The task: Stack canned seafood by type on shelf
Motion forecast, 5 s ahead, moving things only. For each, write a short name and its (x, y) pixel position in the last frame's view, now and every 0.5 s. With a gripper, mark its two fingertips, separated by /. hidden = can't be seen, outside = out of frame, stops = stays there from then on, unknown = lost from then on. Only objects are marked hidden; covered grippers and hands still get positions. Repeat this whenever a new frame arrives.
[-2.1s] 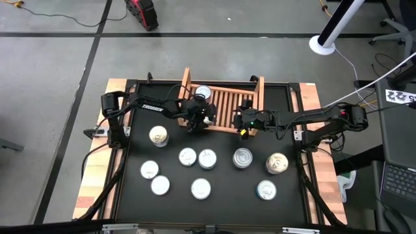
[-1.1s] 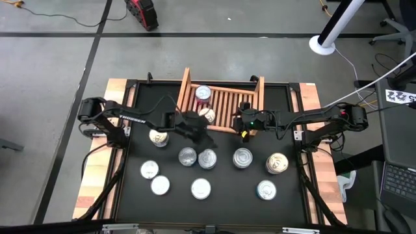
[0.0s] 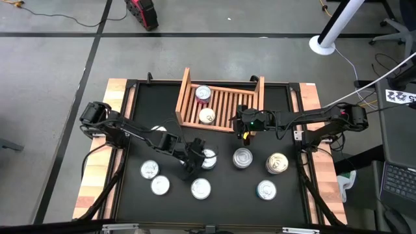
silver pull-tab can: (207, 158) (207, 158) (207, 158) (207, 158) (208, 158) (208, 155) (208, 151) (208, 146) (203, 133) (195, 119) (190, 111)
silver pull-tab can: (207, 161) (207, 161) (207, 161) (207, 161) (208, 160) (208, 158) (208, 155) stops
left gripper: (207, 153)/(200, 169) (207, 151)/(200, 168) (207, 150)/(200, 168) (206, 150)/(202, 168) (207, 149)/(202, 167) (207, 147)/(202, 165) (207, 143)/(203, 161) (204, 138)/(203, 155) (198, 125)/(198, 142) (192, 111)/(193, 128) (188, 104)/(191, 120)

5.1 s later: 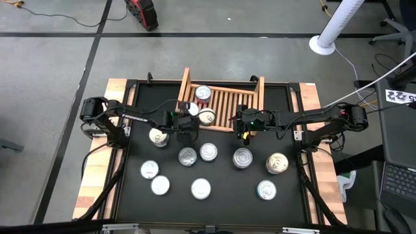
left gripper: (188, 103)/(190, 119) (188, 103)/(191, 119) (191, 105)/(193, 121) (194, 107)/(195, 124) (196, 107)/(196, 123) (196, 106)/(197, 124) (197, 108)/(199, 126) (193, 128)/(195, 145) (188, 142)/(190, 161) (184, 146)/(186, 166) (184, 147)/(187, 166)

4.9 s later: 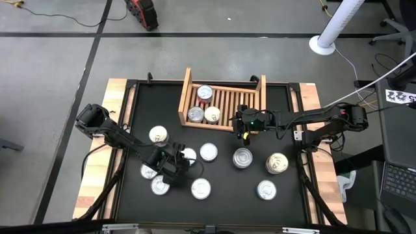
silver pull-tab can: (187, 157) (187, 157) (188, 155) (188, 151) (192, 148) (196, 144) (200, 135) (198, 123) (196, 114) stops
left gripper: (184, 146)/(187, 166) (184, 148)/(187, 166) (185, 147)/(188, 164) (185, 143)/(188, 160) (189, 140)/(192, 157) (192, 136)/(196, 153) (195, 128)/(199, 144) (194, 116)/(198, 132) (193, 106)/(197, 123) stops

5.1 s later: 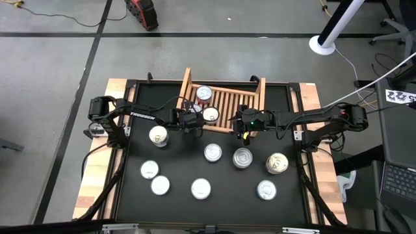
silver pull-tab can: (213, 153) (213, 153) (213, 153) (213, 153) (213, 152) (214, 151) (214, 149) (214, 145) (214, 144) (216, 142) (217, 139)
left gripper: (192, 103)/(196, 122) (194, 111)/(199, 124) (196, 118)/(202, 126) (198, 131)/(207, 134) (210, 142)/(212, 161) (211, 142)/(212, 160) (212, 140)/(213, 158) (210, 137)/(213, 154) (209, 136)/(215, 153) (212, 133)/(216, 150) (215, 131)/(218, 147)
right gripper: (228, 120)/(229, 132) (228, 121)/(229, 133) (228, 122)/(229, 134) (227, 125)/(229, 138) (225, 136)/(229, 148) (225, 142)/(229, 155) (225, 142)/(229, 155) (223, 143)/(228, 155) (221, 142)/(225, 154) (219, 139)/(223, 152) (218, 136)/(221, 150)

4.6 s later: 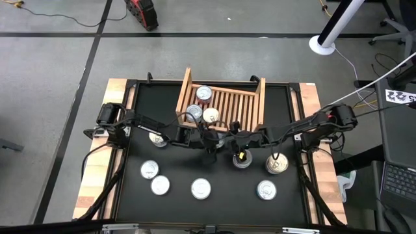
silver pull-tab can: (216, 141) (218, 138) (218, 138) (219, 138) (219, 137) (220, 137) (220, 136) (220, 135) (221, 134) (223, 130) (225, 112)
left gripper: (213, 133)/(216, 150) (215, 130)/(218, 147) (216, 130)/(219, 147) (216, 129)/(220, 146) (216, 129)/(219, 146) (216, 129)/(219, 145) (216, 128)/(219, 144) (216, 127)/(220, 143) (217, 126)/(220, 143) (219, 123)/(223, 139) (220, 104)/(224, 120)
right gripper: (219, 138)/(222, 151) (218, 135)/(221, 150) (218, 135)/(221, 150) (218, 135)/(221, 150) (217, 135)/(221, 149) (217, 134)/(220, 149) (216, 133)/(220, 148) (216, 132)/(219, 147) (217, 131)/(219, 146) (223, 124)/(222, 140) (235, 115)/(231, 131)

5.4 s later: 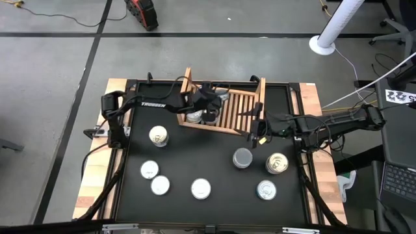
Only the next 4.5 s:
left gripper: (218, 88)/(222, 104) (223, 88)/(226, 103) (220, 88)/(223, 103) (218, 87)/(220, 102) (217, 87)/(219, 103) (217, 89)/(219, 105) (218, 90)/(219, 107) (218, 93)/(220, 110) (215, 100)/(217, 116) (213, 107)/(215, 122)
right gripper: (237, 114)/(233, 130) (236, 115)/(233, 131) (236, 116)/(233, 131) (236, 116)/(233, 131) (237, 116)/(233, 131) (237, 116)/(233, 131) (237, 116)/(233, 131) (236, 117)/(234, 133) (236, 120)/(234, 136) (235, 122)/(234, 139)

